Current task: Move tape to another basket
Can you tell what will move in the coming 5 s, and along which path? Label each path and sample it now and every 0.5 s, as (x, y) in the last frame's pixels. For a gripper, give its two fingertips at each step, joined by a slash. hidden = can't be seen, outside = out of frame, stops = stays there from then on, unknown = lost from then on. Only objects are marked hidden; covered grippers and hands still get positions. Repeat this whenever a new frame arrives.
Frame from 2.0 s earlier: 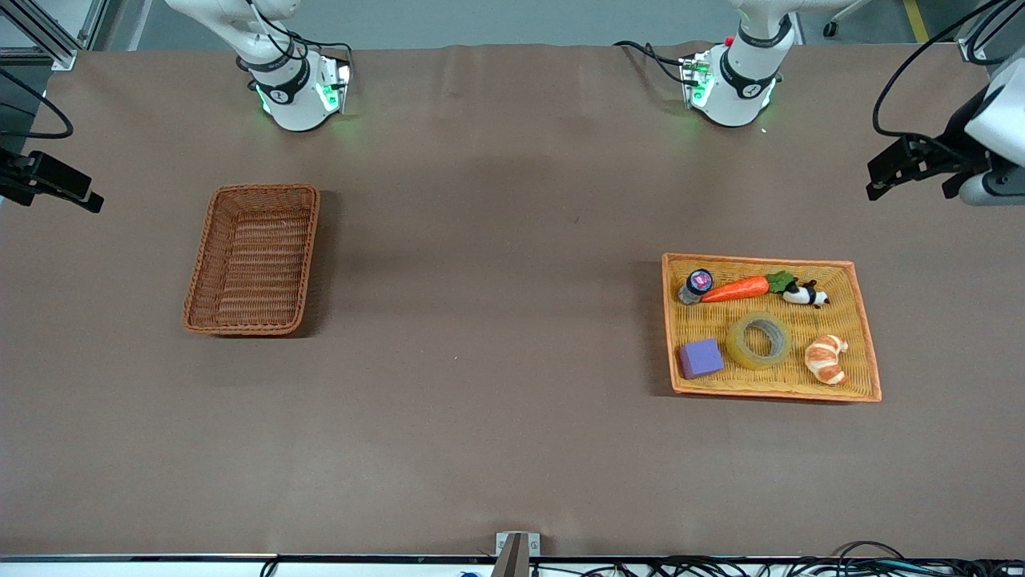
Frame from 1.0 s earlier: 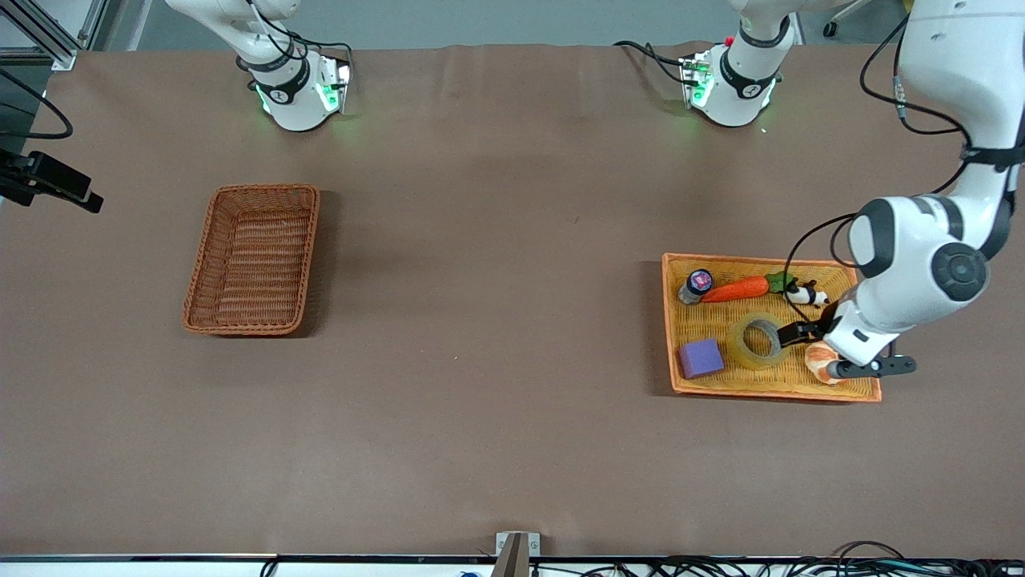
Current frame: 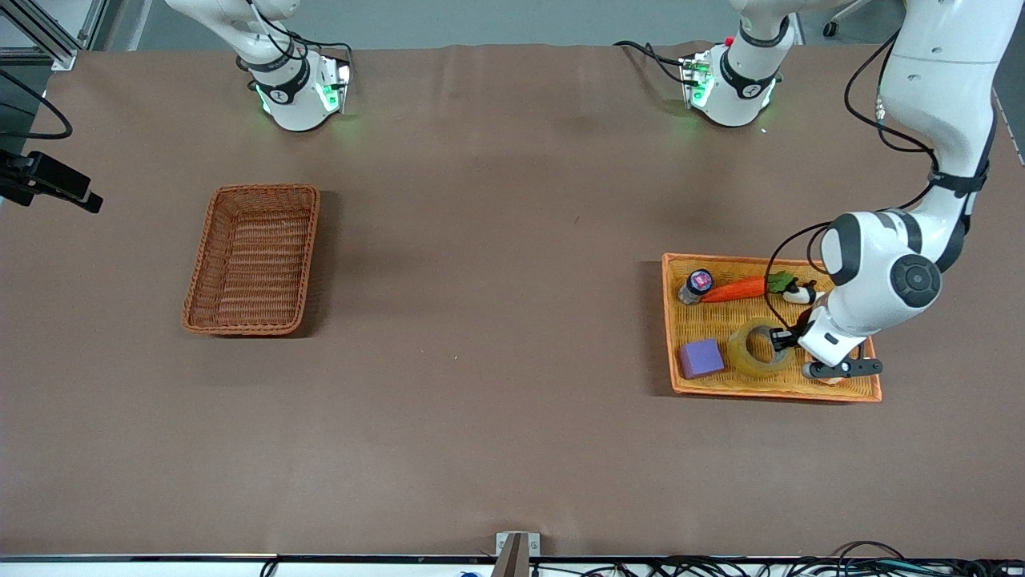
yellowish tape roll: (759, 348) (725, 330) (577, 303) (484, 280) (469, 271) stops
robot's left gripper: (778, 347)/(789, 346) (769, 330)/(780, 331) (597, 302)/(608, 302) (488, 277)/(498, 277) (475, 270)/(491, 270) (543, 332)/(593, 323) (739, 320)/(802, 306) (823, 279)/(895, 272) (862, 229)/(932, 224) (878, 216)/(948, 211) (866, 203)/(936, 200)
robot's right gripper: (33, 200)/(97, 206) (33, 200)/(97, 206) (33, 199)/(96, 206) (32, 199)/(96, 206) (36, 200)/(100, 206) (127, 229)/(189, 227) (309, 278)/(363, 270) (411, 292)/(456, 285) (420, 288)/(462, 280) (429, 278)/(469, 270) (435, 277)/(462, 272)

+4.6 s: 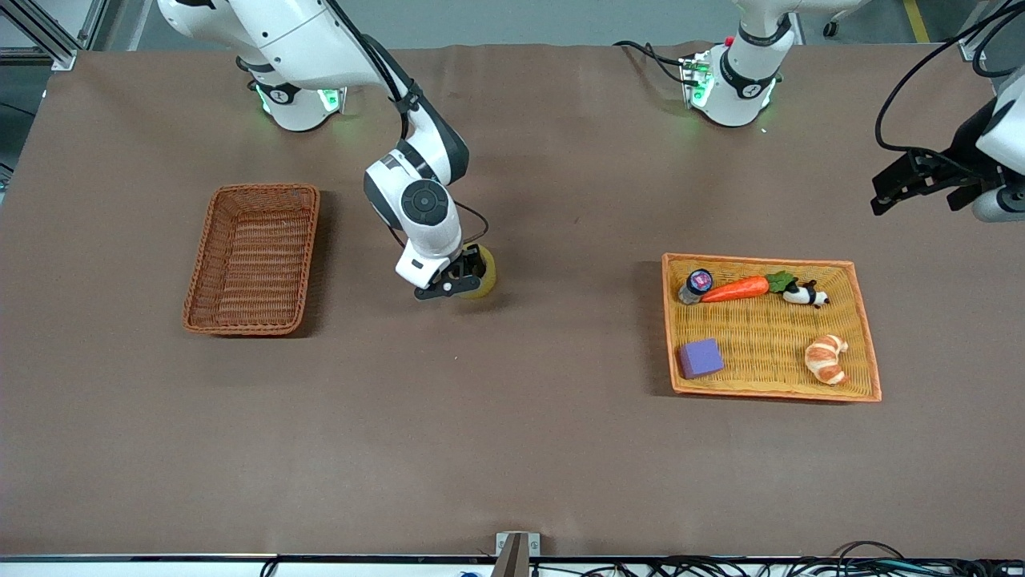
yellowish tape roll: (469, 269) (469, 269) (430, 272) (286, 267) (270, 261) (255, 255) stops
robot's right gripper: (429, 277)/(468, 269) (439, 276)/(458, 273) (417, 274)/(427, 274) (251, 270)/(263, 269) (222, 261)/(233, 259) (227, 258)/(236, 256) (227, 261)/(237, 259) (224, 265)/(246, 260) (142, 272)/(192, 266) (47, 247)/(107, 252) outside/(48, 203)

